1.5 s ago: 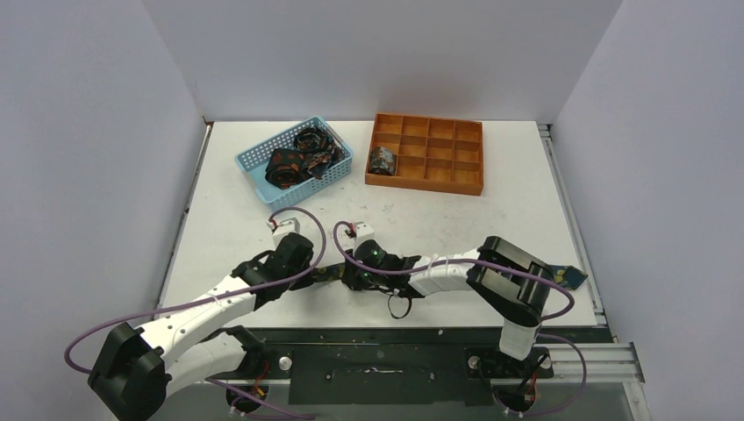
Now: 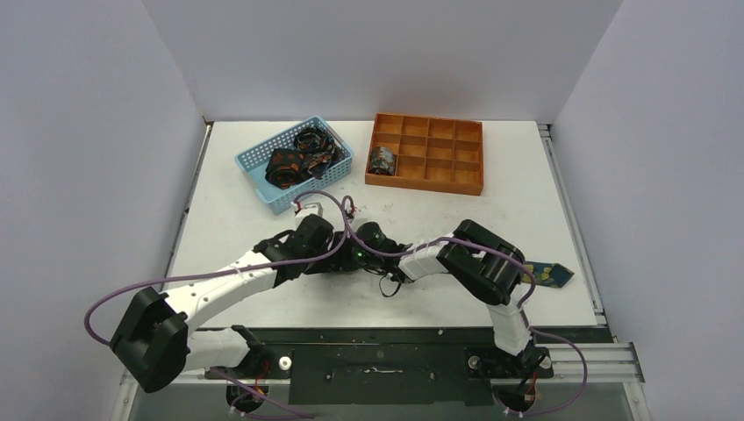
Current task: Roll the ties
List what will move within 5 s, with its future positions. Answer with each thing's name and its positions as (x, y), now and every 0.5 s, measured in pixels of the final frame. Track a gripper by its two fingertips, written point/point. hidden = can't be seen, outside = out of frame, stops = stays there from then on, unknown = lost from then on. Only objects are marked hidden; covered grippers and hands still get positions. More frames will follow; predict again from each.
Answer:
dark blue tie with yellow flowers: (450, 266) (457, 264) (463, 262) stops
robot's left gripper: (329, 262)/(329, 262) (328, 253)/(328, 253) (338, 245)/(338, 245) (353, 243)/(353, 243) (362, 247)/(366, 248) (363, 246)/(377, 249) (326, 227)/(344, 223) (321, 225)/(339, 214) (331, 233)/(346, 226) (342, 240)/(352, 235) (349, 246)/(357, 241)
robot's right gripper: (320, 264)/(326, 263) (335, 254)/(346, 253) (369, 242)/(384, 242) (393, 253)/(408, 253) (398, 253)/(413, 253) (400, 252)/(416, 252) (376, 240)/(387, 240) (361, 241)/(365, 241) (366, 244)/(369, 244) stops

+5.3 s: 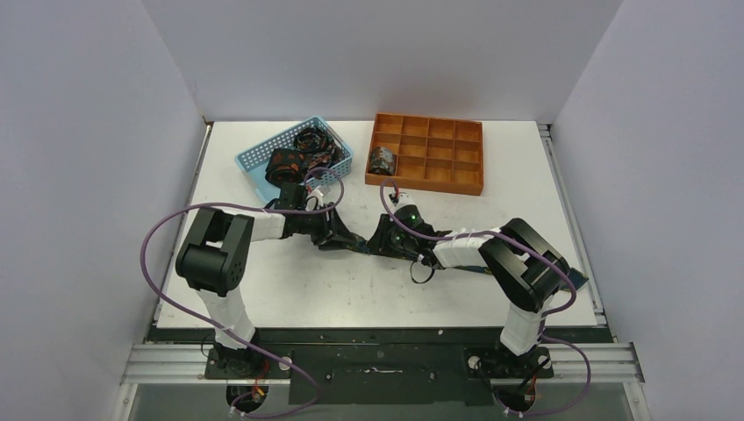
dark blue tie with yellow flowers: (466, 261) (466, 261) (450, 257) (434, 254) stops
robot's left gripper: (349, 244)/(355, 240) (352, 241)/(352, 241) (340, 260)/(340, 260) (328, 258)/(328, 258) (316, 248)/(316, 248) (308, 246)/(308, 246) (318, 245)/(318, 245) (332, 246)/(335, 247) (343, 251)/(353, 254) (347, 244)/(368, 250) (307, 242)/(331, 239)
robot's right gripper: (369, 243)/(372, 243) (368, 244)/(371, 244) (353, 253)/(356, 253) (360, 250)/(364, 249) (374, 252)/(378, 251) (398, 264)/(402, 264) (412, 273)/(415, 273) (413, 273)/(417, 272) (415, 272)/(418, 272) (414, 271)/(419, 271) (375, 249)/(384, 247)

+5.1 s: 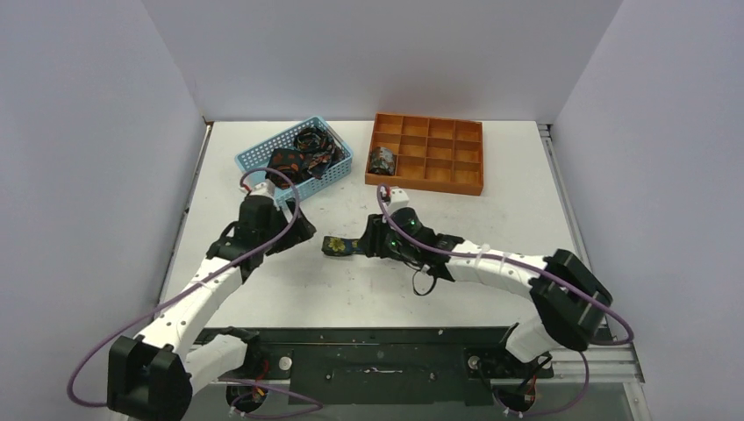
robot's left gripper: (291, 238)/(315, 229) (305, 249)/(320, 239) (307, 251)/(321, 240) (310, 255)/(321, 247) (319, 267)/(326, 264) (332, 266)/(333, 265) (339, 257)/(339, 257) (342, 253)/(342, 253) (346, 259)/(346, 259) (287, 238)/(311, 224) (282, 243)/(305, 225)
robot's right gripper: (358, 243)/(367, 242) (346, 245)/(352, 243) (354, 245)/(359, 244) (358, 243)/(365, 242) (334, 206)/(341, 204) (333, 222)/(339, 220) (335, 226)/(341, 224) (335, 227)/(340, 225) (347, 216)/(356, 214) (351, 204)/(360, 202) (351, 238)/(358, 237)

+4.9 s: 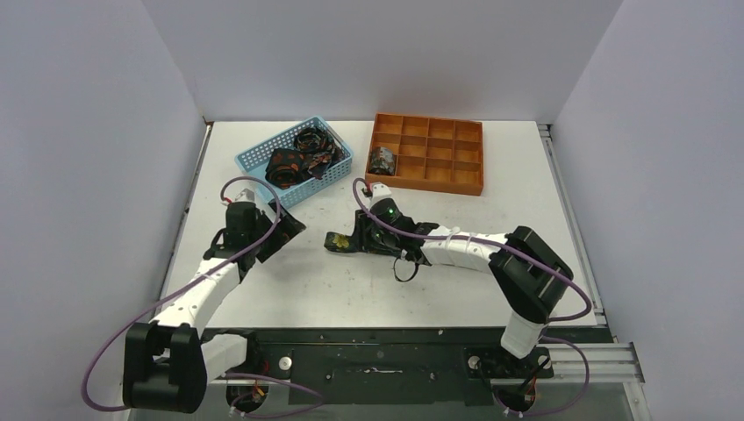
dark blue tie with yellow flowers: (430, 251) (430, 251) (430, 251) (430, 251) (431, 251) (433, 251) (434, 251) (434, 251) (434, 256) (434, 261) (433, 267)
robot's left gripper: (282, 244)/(304, 226) (294, 238)/(317, 225) (314, 244)/(333, 234) (311, 229)/(330, 219) (314, 232)/(332, 222) (326, 239)/(343, 232) (331, 226)/(348, 225) (338, 237)/(348, 236) (346, 238)/(347, 238) (348, 261)/(349, 261) (342, 269)/(343, 268)
robot's right gripper: (351, 239)/(358, 237) (357, 241)/(363, 240) (364, 241)/(371, 241) (343, 239)/(351, 237) (354, 245)/(361, 243) (360, 240)/(366, 239) (360, 240)/(366, 239) (359, 240)/(365, 240) (359, 241)/(366, 241) (382, 238)/(388, 238) (395, 265)/(400, 265)

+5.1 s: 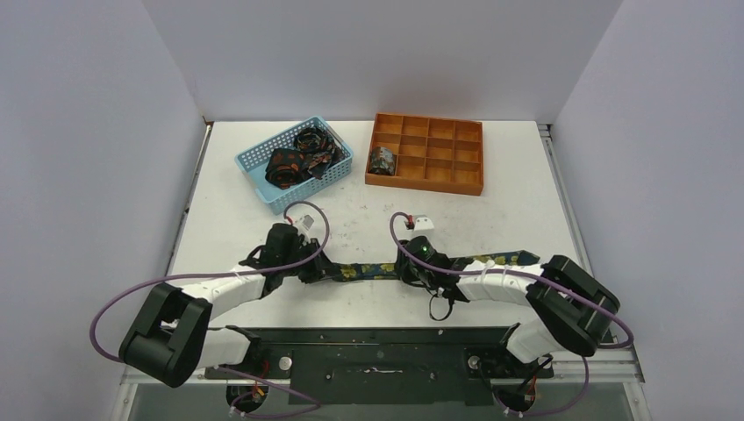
dark blue tie with yellow flowers: (432, 268) (419, 266) (388, 265) (376, 265) (379, 265) stops
robot's left gripper: (339, 273)/(340, 273) (323, 266)/(325, 266) (289, 263)/(291, 263) (286, 263)/(288, 264) (304, 265)/(313, 268) (306, 259)/(337, 267) (266, 248)/(299, 235) (257, 251)/(287, 238) (259, 252)/(288, 239) (260, 252)/(289, 240) (269, 256)/(296, 243)
robot's right gripper: (396, 265)/(401, 265) (399, 259)/(406, 258) (405, 269)/(412, 268) (408, 270)/(415, 269) (410, 272)/(417, 271) (409, 271)/(419, 270) (358, 262)/(371, 257) (307, 263)/(317, 258) (322, 263)/(331, 259) (327, 247)/(339, 242) (394, 259)/(417, 253)

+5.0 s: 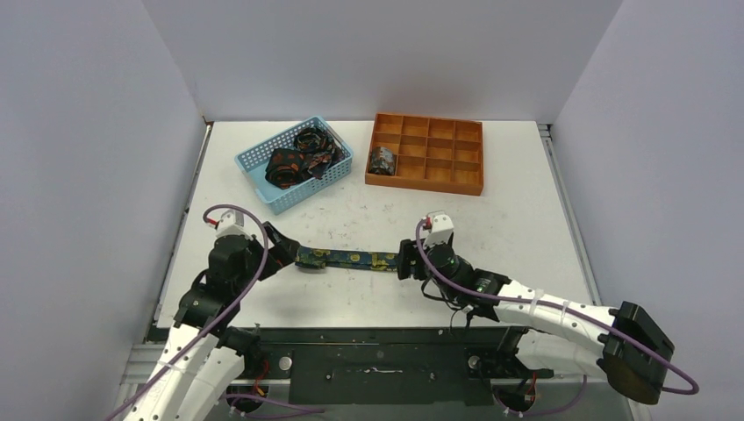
robot's left gripper: (272, 258)/(298, 243) (287, 284)/(302, 266) (290, 287)/(303, 271) (296, 285)/(300, 281) (303, 282)/(303, 282) (311, 268)/(311, 268) (315, 263)/(315, 263) (311, 266)/(311, 266) (293, 256)/(298, 251) (272, 233)/(284, 224) (276, 244)/(288, 236)
robot's right gripper: (396, 257)/(420, 252) (379, 241)/(401, 237) (333, 225)/(349, 221) (312, 227)/(324, 222) (303, 233)/(313, 227) (303, 234)/(313, 227) (304, 235)/(314, 229) (317, 222)/(330, 216) (337, 220)/(352, 215) (380, 263)/(394, 259) (414, 272)/(429, 273)

